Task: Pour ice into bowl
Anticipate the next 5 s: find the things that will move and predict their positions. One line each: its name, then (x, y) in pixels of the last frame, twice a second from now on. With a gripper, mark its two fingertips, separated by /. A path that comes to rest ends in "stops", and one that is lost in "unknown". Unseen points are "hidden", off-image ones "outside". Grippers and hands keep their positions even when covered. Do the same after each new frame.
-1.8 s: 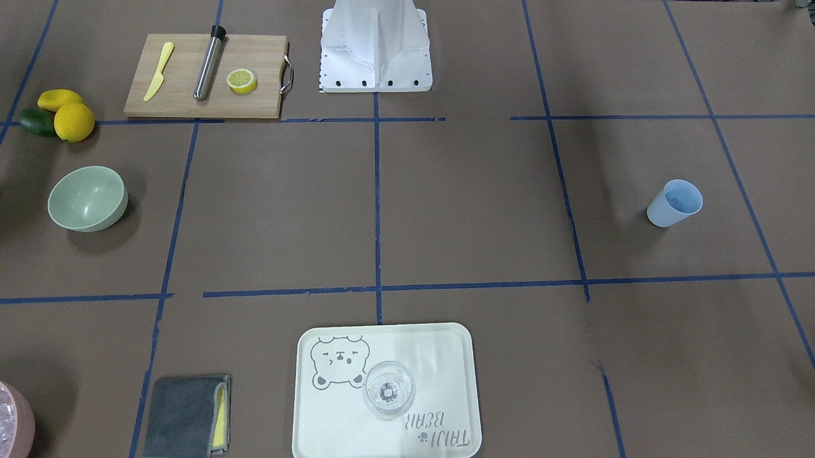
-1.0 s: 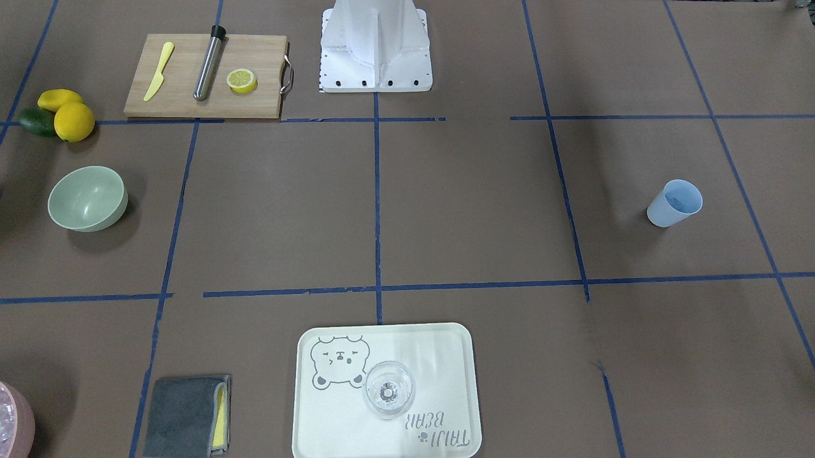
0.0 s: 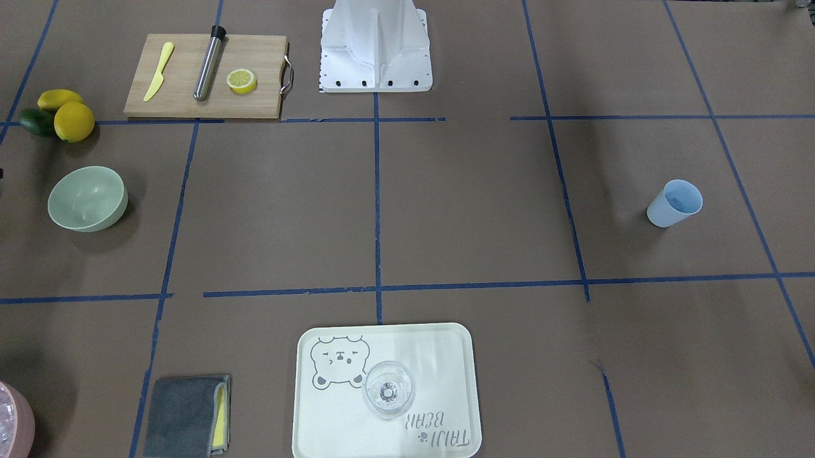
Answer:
green bowl: (88, 198) (88, 198) (88, 198) (90, 198) (101, 196) (124, 192) (172, 185) (285, 172) (347, 179) (399, 189) (452, 199)
robot's right gripper: outside (61, 187)/(10, 203) (80, 189)/(32, 204) (88, 202)/(44, 216) (75, 212)/(67, 214) (85, 205)/(83, 205) (140, 200)/(138, 201) (255, 187)/(253, 188) (347, 189)/(345, 189) (417, 205)/(414, 205) (427, 208)/(425, 208)

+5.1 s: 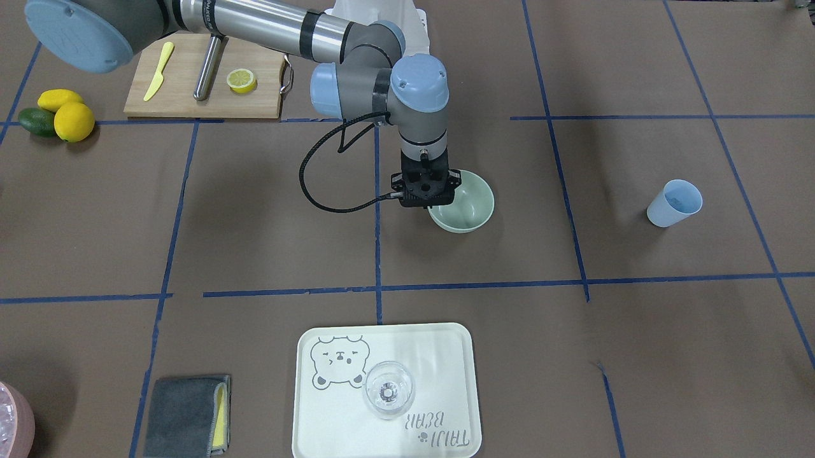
robot's left gripper: outside outside outside outside outside outside outside/(760, 180) (766, 180)/(716, 169) (741, 172)/(697, 167) (715, 176)/(672, 173) (709, 179)/(666, 177)
robot's right gripper: (428, 207)/(426, 207) (436, 208)/(422, 209) (415, 224)/(370, 230) (269, 245)/(215, 261) (61, 259)/outside outside outside stops

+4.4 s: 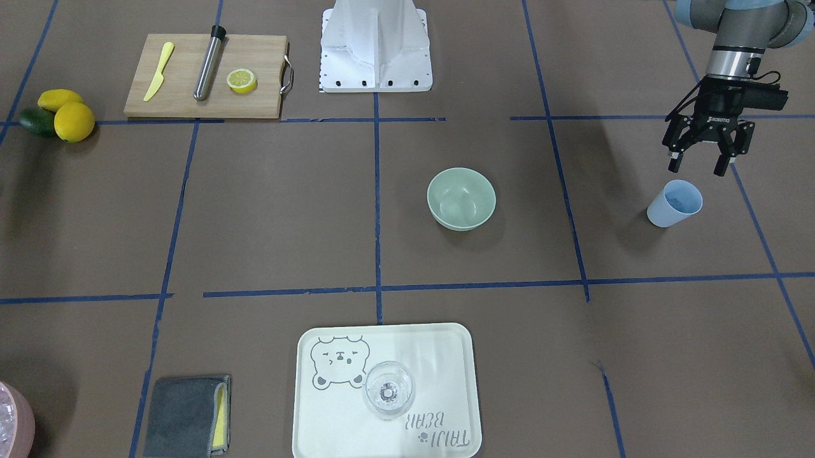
robot's left gripper: (717, 176)/(674, 172) (710, 179)/(667, 176) (700, 190)/(658, 187) (690, 204)/(648, 202) (687, 212)/(646, 210) (689, 213)/(648, 211) (706, 218)/(664, 219) (714, 219)/(671, 221) (704, 225)/(661, 226) (700, 227)/(657, 227) (693, 229)/(661, 229)

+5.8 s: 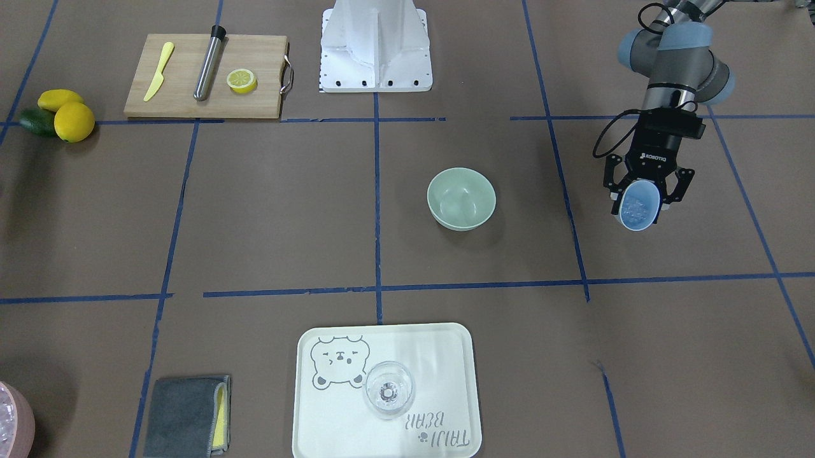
light blue cup: (638, 205) (598, 216) (569, 218) (546, 213) (524, 209) (520, 203) (518, 198) (516, 195) (514, 193) (512, 189) (513, 179)
pile of ice cubes: (637, 212) (596, 224) hidden hidden hidden hidden hidden hidden hidden (458, 205) (458, 205)
robot's left gripper: (651, 223)/(616, 215) (611, 237)/(575, 228) (595, 242)/(558, 235) (545, 227)/(514, 226) (525, 219)/(504, 222) (517, 213)/(505, 218) (509, 205)/(506, 212) (503, 200)/(506, 208) (500, 198)/(504, 207) (500, 198)/(503, 206) (502, 191)/(503, 201)

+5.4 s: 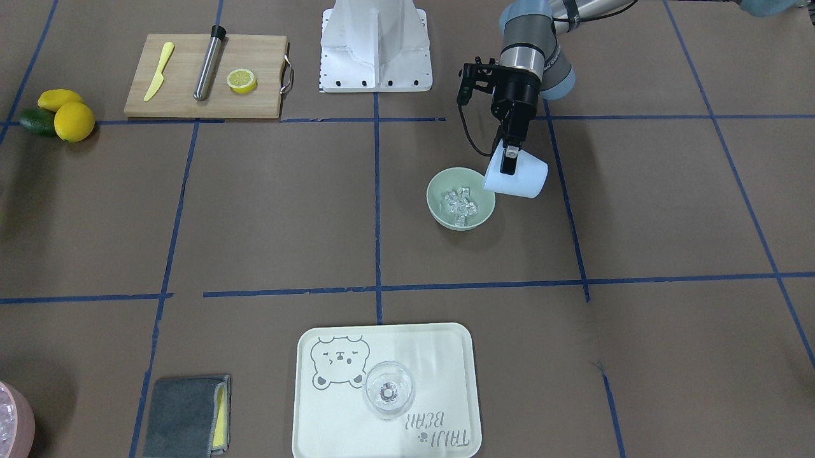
light blue cup: (514, 172) (502, 161) (533, 166) (568, 172) (604, 179) (645, 183) (687, 187) (687, 193) (685, 200) stops
robot's left gripper: (507, 174)/(498, 188) (513, 168)/(482, 173) (505, 167)/(468, 158) (545, 182)/(510, 173) (610, 197)/(578, 188) (668, 195)/(638, 190) (707, 198)/(678, 195) (709, 206)/(680, 205) (703, 212)/(674, 211) stops

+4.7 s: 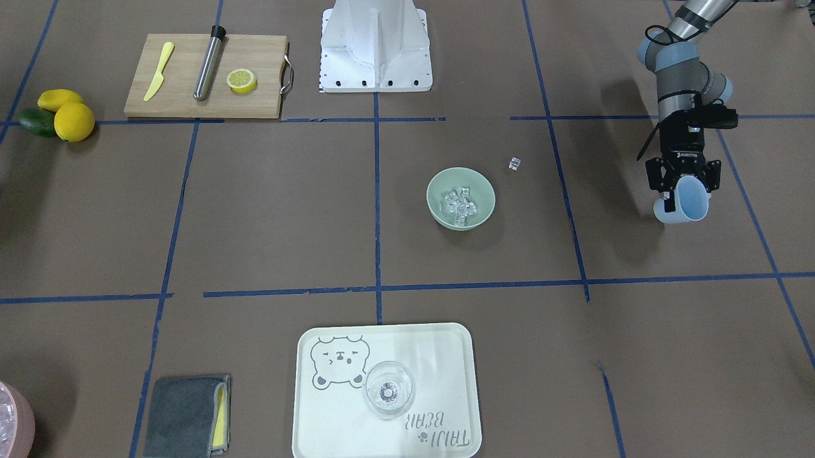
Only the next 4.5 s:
robot's left gripper: (701, 213)/(672, 212) (696, 213)/(667, 212) (699, 209)/(659, 208) (705, 206)/(664, 205) (702, 198)/(658, 195) (698, 202)/(650, 194) (745, 220)/(690, 210) outside/(785, 236) outside outside

